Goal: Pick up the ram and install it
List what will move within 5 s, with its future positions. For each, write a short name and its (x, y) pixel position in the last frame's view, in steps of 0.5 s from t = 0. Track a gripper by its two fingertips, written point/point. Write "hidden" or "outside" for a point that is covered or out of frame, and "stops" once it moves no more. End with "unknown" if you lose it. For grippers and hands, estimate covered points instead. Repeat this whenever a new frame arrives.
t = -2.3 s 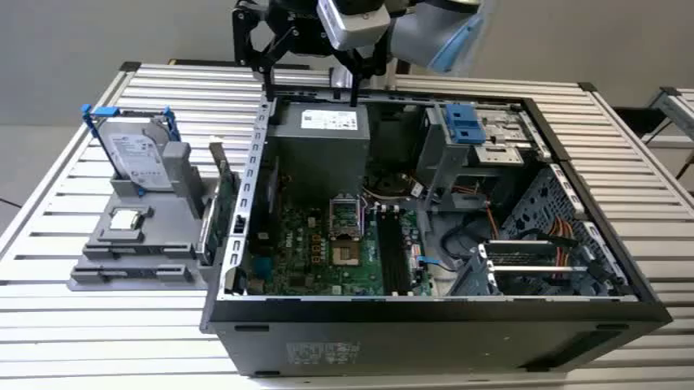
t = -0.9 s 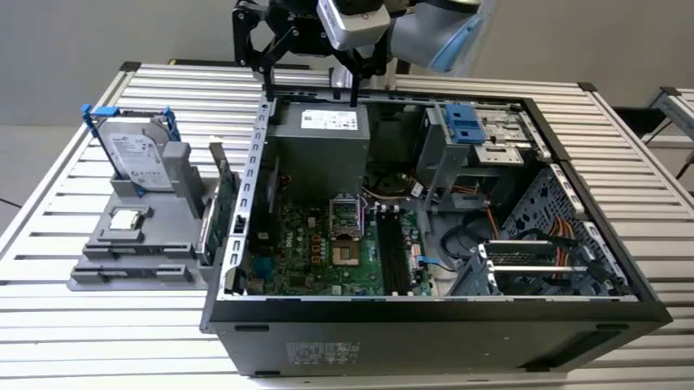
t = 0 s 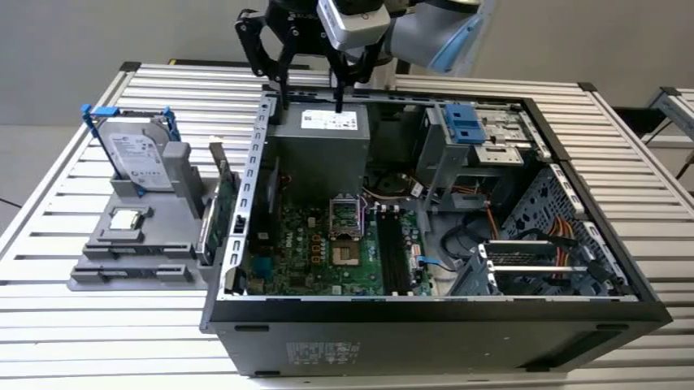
gripper: (314, 109)/(314, 109) (314, 109)/(314, 109) (314, 109)/(314, 109) (314, 109)/(314, 109) (310, 109)/(310, 109) (305, 109)/(305, 109) (301, 109)/(301, 109) (298, 109)/(298, 109) (295, 109)/(295, 109) (292, 109)/(292, 109) (288, 109)/(288, 109)

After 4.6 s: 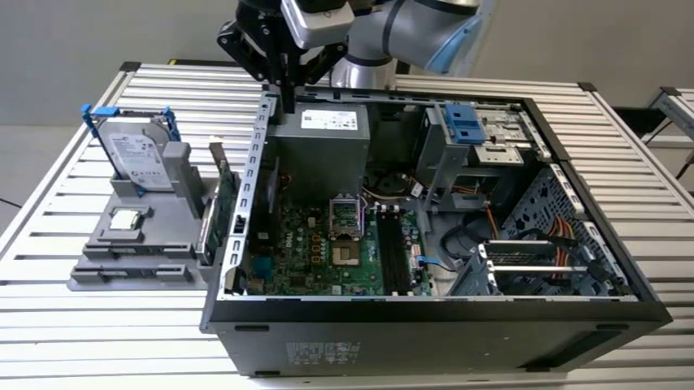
gripper: (291, 109)/(291, 109) (288, 109)/(288, 109) (285, 108)/(285, 108) (282, 108)/(282, 108) (275, 108)/(275, 108) (270, 108)/(270, 108) (264, 108)/(264, 108) (257, 108)/(257, 108) (251, 107)/(251, 107) (246, 107)/(246, 107) (241, 107)/(241, 107)

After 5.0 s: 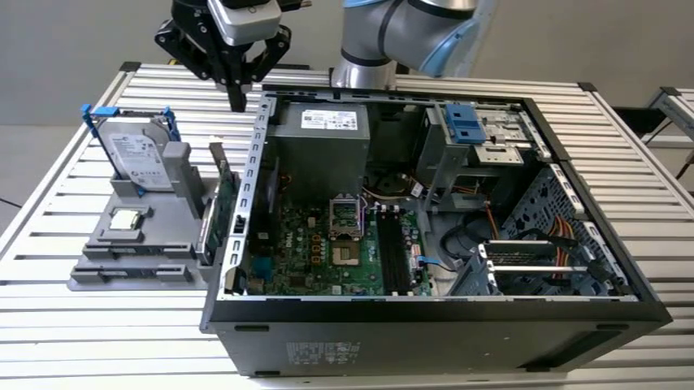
gripper: (241, 107)/(241, 107) (235, 107)/(235, 107) (229, 107)/(229, 107) (224, 106)/(224, 106) (218, 106)/(218, 106) (211, 106)/(211, 106) (205, 106)/(205, 106) (198, 106)/(198, 106) (192, 105)/(192, 105) (184, 105)/(184, 105) (177, 105)/(177, 105)

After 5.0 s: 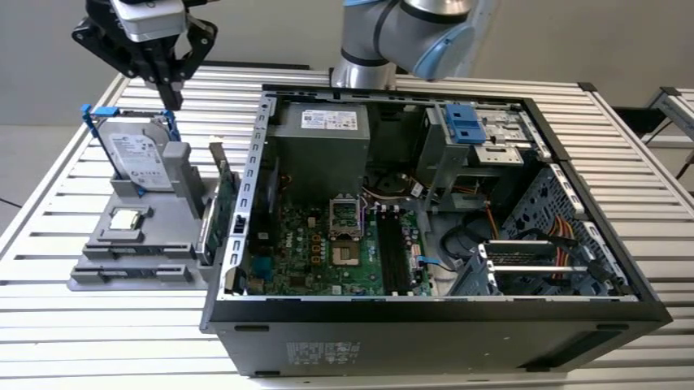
gripper: (177, 105)/(177, 105) (171, 105)/(171, 105) (165, 105)/(165, 105) (159, 104)/(159, 104) (153, 104)/(153, 104) (145, 104)/(145, 104) (138, 104)/(138, 104) (131, 104)/(131, 104) (123, 103)/(123, 103) (116, 103)/(116, 103) (111, 103)/(111, 103)

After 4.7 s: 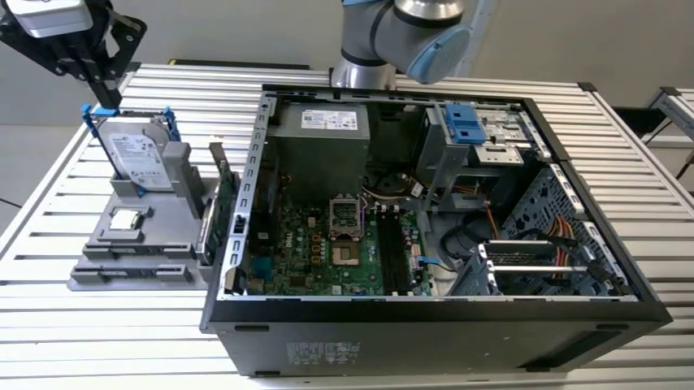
gripper: (114, 103)/(114, 103) (111, 103)/(111, 103) (110, 103)/(110, 103) (110, 104)/(110, 104) (108, 107)/(108, 107) (106, 109)/(106, 109) (105, 112)/(105, 112) (103, 115)/(103, 115) (101, 118)/(101, 118) (98, 122)/(98, 122) (96, 125)/(96, 125)

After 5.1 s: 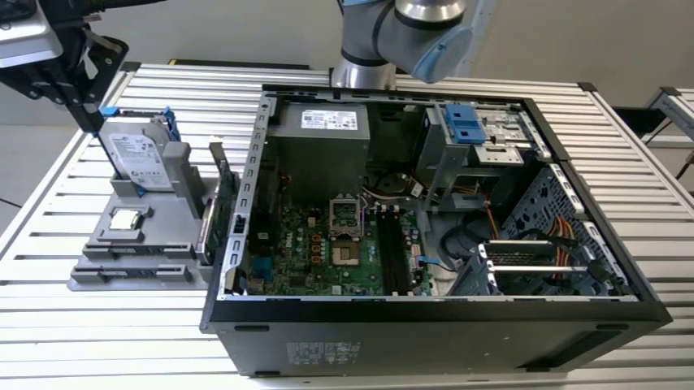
gripper: (96, 126)/(96, 126) (94, 129)/(94, 129) (92, 133)/(92, 133) (89, 137)/(89, 137) (87, 141)/(87, 141) (85, 144)/(85, 144) (83, 147)/(83, 147) (81, 150)/(81, 150) (79, 153)/(79, 153) stops

